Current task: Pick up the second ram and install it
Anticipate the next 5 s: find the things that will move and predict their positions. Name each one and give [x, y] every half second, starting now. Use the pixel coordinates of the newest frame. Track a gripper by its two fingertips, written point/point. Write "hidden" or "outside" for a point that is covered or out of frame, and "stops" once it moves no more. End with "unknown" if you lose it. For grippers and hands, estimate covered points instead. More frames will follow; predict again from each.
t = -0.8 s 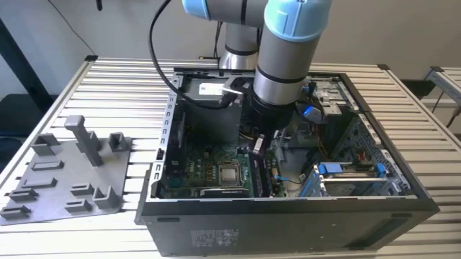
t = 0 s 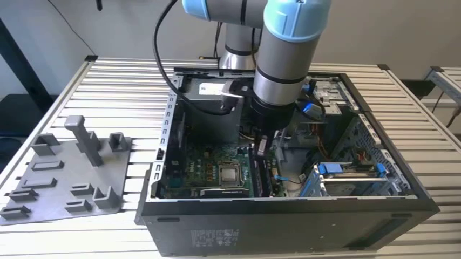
gripper: [266, 145]/[266, 146] [267, 145]/[267, 146] [267, 146]/[267, 146] [266, 146]/[266, 146] [266, 146]/[266, 146] [265, 146]/[265, 147] [266, 149]/[266, 150] [266, 153]/[266, 153] stops

